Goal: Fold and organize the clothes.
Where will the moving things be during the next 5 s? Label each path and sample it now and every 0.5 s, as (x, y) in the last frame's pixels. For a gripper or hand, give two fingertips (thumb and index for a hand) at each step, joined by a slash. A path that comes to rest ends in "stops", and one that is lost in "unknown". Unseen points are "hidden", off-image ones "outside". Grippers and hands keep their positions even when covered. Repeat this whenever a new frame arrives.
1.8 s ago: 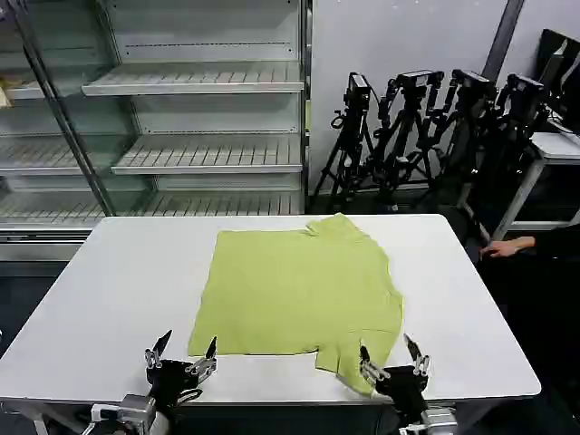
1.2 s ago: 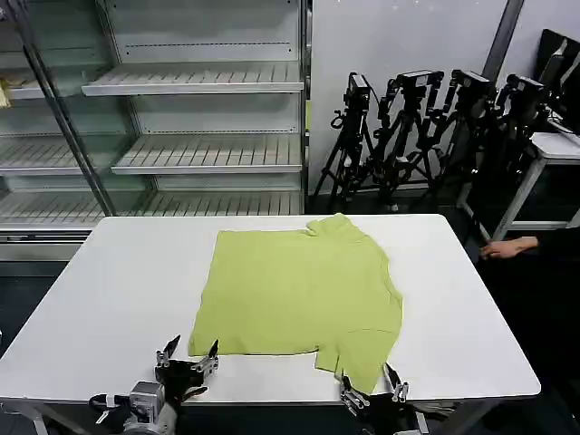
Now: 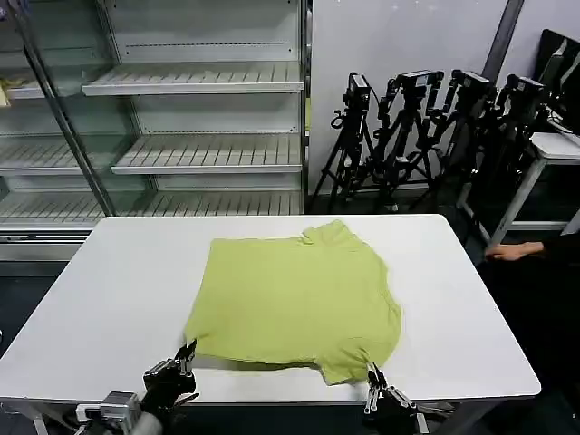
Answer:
lime green T-shirt: (298, 302) (298, 291) (297, 284) (297, 282) (297, 281) (298, 281) (299, 281) (300, 282) (299, 285) (299, 294) (299, 316)
robot's left gripper: (193, 335)/(194, 335) (194, 319)/(195, 319) (199, 313)/(200, 313) (203, 306)/(204, 306) (206, 297)/(213, 298) (191, 295)/(224, 299) (187, 307)/(220, 310) (208, 310)/(209, 310) (210, 313)/(210, 313) (206, 324)/(206, 324) (199, 345)/(202, 345)
robot's right gripper: (371, 352)/(371, 352) (387, 320)/(387, 320) (378, 297)/(378, 297) (369, 281)/(369, 281) (368, 281)/(368, 281) (352, 288)/(382, 277) (368, 300)/(399, 292) (386, 311)/(386, 311) (382, 320)/(382, 320) (388, 333)/(388, 333) (395, 349)/(395, 349)

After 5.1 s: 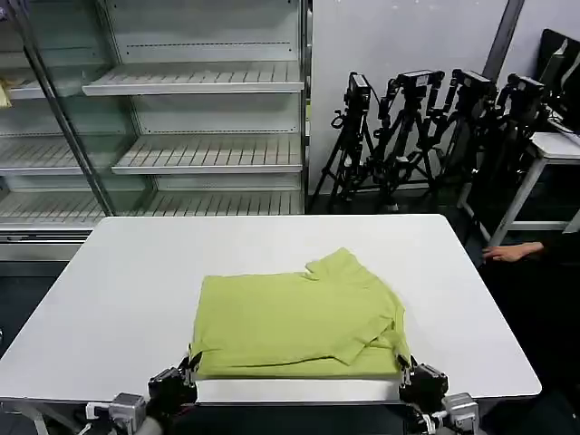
lime green T-shirt: (299, 321) (303, 329) (303, 329) (303, 329) (303, 329) (303, 329) (303, 329) (301, 330) (296, 330) (294, 331) (295, 335)
robot's left gripper: (181, 348)/(217, 352) (171, 347)/(209, 352) (167, 323)/(204, 326) (176, 290)/(209, 292) (194, 269)/(224, 271) (200, 268)/(228, 269) (214, 275)/(214, 275) (216, 279)/(217, 279) (212, 274)/(212, 274) (204, 272)/(205, 272) (205, 283)/(206, 284)
robot's right gripper: (378, 356)/(412, 346) (382, 350)/(419, 339) (382, 317)/(417, 307) (359, 272)/(390, 264) (339, 257)/(367, 251) (333, 255)/(360, 252) (342, 259)/(342, 259) (337, 261)/(337, 261) (339, 248)/(339, 248) (347, 246)/(347, 246) (364, 268)/(364, 268)

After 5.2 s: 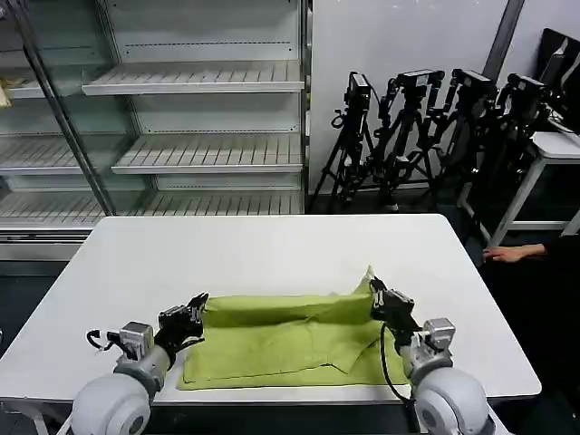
lime green T-shirt: (295, 338) (299, 351) (300, 351) (301, 351) (302, 351) (302, 351) (286, 348) (222, 341) (229, 339) (254, 338) (265, 340)
human hand: (493, 259)/(483, 256) (493, 259)/(482, 251) (493, 261)/(483, 254) (494, 263)/(483, 258) (493, 263)/(483, 259) (492, 262)/(482, 258) (501, 261)/(491, 251) (501, 281)/(494, 278) (500, 281)/(490, 281) (502, 281)/(495, 277) (504, 284)/(496, 282)
robot's left gripper: (207, 291)/(207, 291) (210, 321)/(211, 321) (193, 319)/(227, 327) (183, 329)/(219, 328) (210, 341)/(211, 341) (212, 341)/(213, 341) (190, 335)/(190, 335) (125, 317)/(126, 317) (147, 298)/(148, 298) (221, 293)/(222, 293) (273, 313)/(293, 302)
robot's right gripper: (370, 278)/(370, 278) (377, 309)/(377, 309) (362, 319)/(395, 316) (369, 320)/(403, 317) (373, 320)/(408, 318) (376, 318)/(411, 316) (378, 315)/(413, 314) (381, 314)/(417, 313) (386, 315)/(423, 313) stops

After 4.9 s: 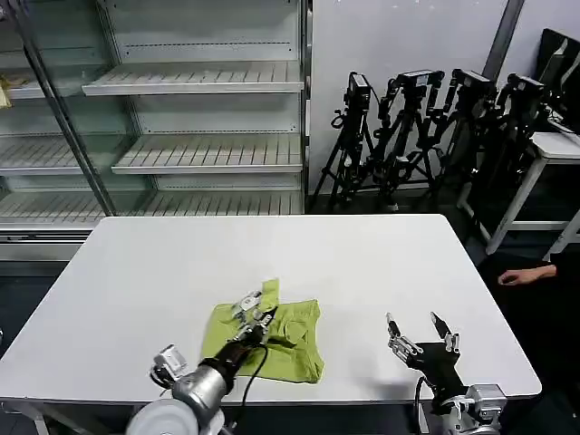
lime green T-shirt: (264, 340) (268, 341) (266, 342) (266, 342) (268, 342) (274, 344) (269, 344) (207, 332) (97, 302) (129, 306) (186, 315)
human hand: (506, 284)/(498, 281) (504, 286)/(494, 283) (507, 290)/(495, 288) (512, 300)/(497, 298) (521, 313)/(504, 309) (523, 309)/(508, 307) (513, 295)/(496, 292) (512, 294)/(495, 290) (515, 304)/(499, 304) (515, 302)/(502, 305) (509, 292)/(499, 294)
robot's left gripper: (272, 304)/(275, 303) (290, 313)/(312, 304) (258, 308)/(283, 301) (212, 311)/(239, 305) (230, 318)/(237, 315) (242, 320)/(242, 320) (241, 321)/(242, 321) (181, 306)/(181, 306) (72, 247)/(73, 247) (149, 281)/(149, 282) (235, 303)/(236, 303)
robot's right gripper: (388, 312)/(425, 310) (387, 310)/(423, 307) (382, 309)/(418, 306) (382, 309)/(418, 306) (387, 308)/(423, 305) (392, 307)/(429, 305) (391, 305)/(429, 304) (388, 301)/(426, 299) (381, 297)/(417, 295) (383, 304)/(420, 301) (383, 305)/(420, 303)

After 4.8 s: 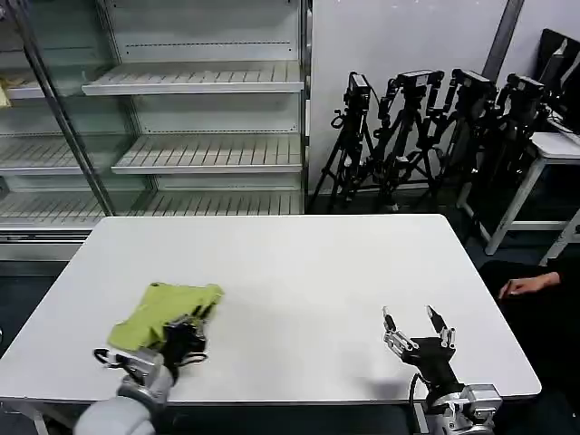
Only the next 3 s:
lime green T-shirt: (165, 318) (218, 311) (235, 310) (251, 310) stops
human hand: (509, 293)/(499, 295) (508, 292)/(498, 291) (510, 299)/(498, 296) (512, 305)/(498, 302) stops
robot's left gripper: (208, 298)/(209, 298) (266, 298)/(266, 298) (274, 273)/(305, 277) (231, 268)/(265, 271) (173, 276)/(213, 278) (156, 280)/(198, 282) (154, 285)/(197, 288)
robot's right gripper: (385, 306)/(421, 304) (385, 303)/(422, 301) (388, 297)/(426, 294) (376, 296)/(414, 291) (374, 289)/(412, 284) (373, 290)/(412, 285) (378, 284)/(418, 279)

